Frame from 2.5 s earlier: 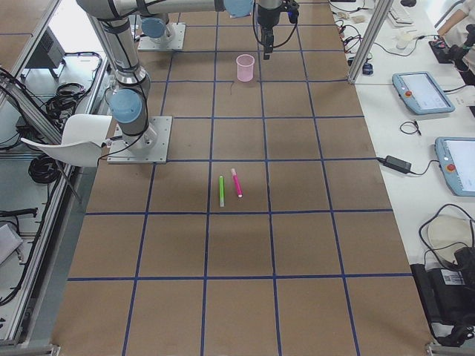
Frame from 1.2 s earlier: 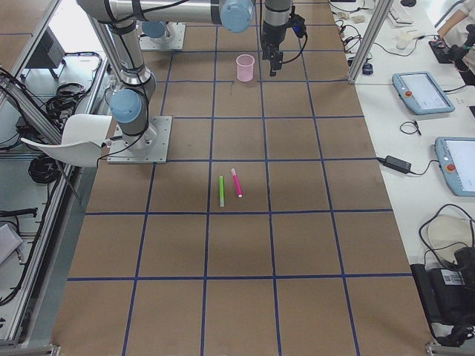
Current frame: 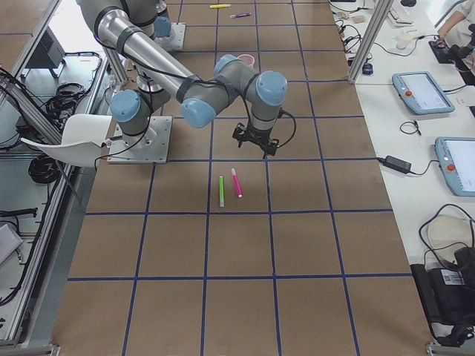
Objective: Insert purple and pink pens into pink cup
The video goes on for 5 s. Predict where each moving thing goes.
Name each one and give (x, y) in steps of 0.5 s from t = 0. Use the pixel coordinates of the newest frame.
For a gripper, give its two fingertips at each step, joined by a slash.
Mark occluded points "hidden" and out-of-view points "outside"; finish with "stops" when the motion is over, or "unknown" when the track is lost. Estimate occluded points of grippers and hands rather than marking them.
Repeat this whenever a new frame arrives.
pink pen: (237, 182) (237, 182) (237, 182) hidden hidden hidden hidden hidden hidden (264, 122) (259, 92)
left gripper: (239, 147)/(264, 158) (233, 164)/(258, 170) (228, 182)/(251, 183) (227, 190)/(247, 189) (230, 192)/(245, 190) (234, 193)/(243, 191) (236, 192)/(242, 191) (242, 182)/(247, 181) (257, 155)/(261, 155) (262, 126)/(266, 126) (256, 94)/(261, 94)
right gripper: outside outside (251, 1)/(252, 5) (250, 4)/(251, 7) (250, 8)/(251, 11) (249, 12)/(250, 15) (249, 13)/(250, 16) (249, 13)/(249, 16) outside outside outside

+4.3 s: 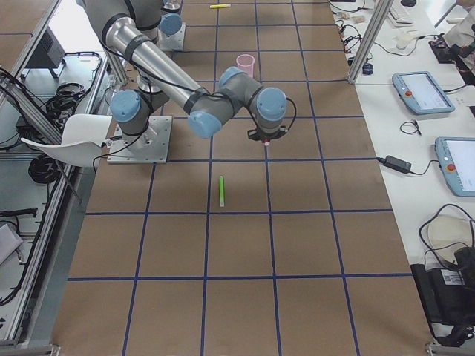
pink pen: (266, 136) (261, 106) (256, 76) (251, 54) (249, 57) (246, 59) (245, 65) stops
left gripper: (264, 141)/(269, 141) (259, 109)/(264, 109) (253, 77)/(258, 77) (249, 54)/(254, 54) (246, 55)/(251, 55) (244, 57)/(249, 57) (245, 53)/(261, 52) (247, 48)/(266, 50) (249, 43)/(265, 50) (251, 39)/(264, 49) (253, 38)/(262, 48)

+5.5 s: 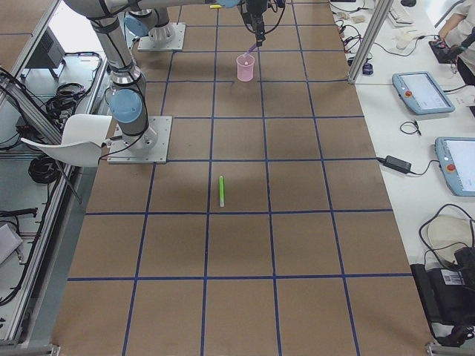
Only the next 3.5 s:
purple pen: (249, 51) (249, 53) (248, 55) (247, 57) stops
right gripper: (256, 44)/(257, 46) (255, 46)/(256, 48) (255, 47)/(256, 49) (260, 41)/(261, 45) (265, 35)/(267, 40) (269, 30)/(271, 36) outside outside

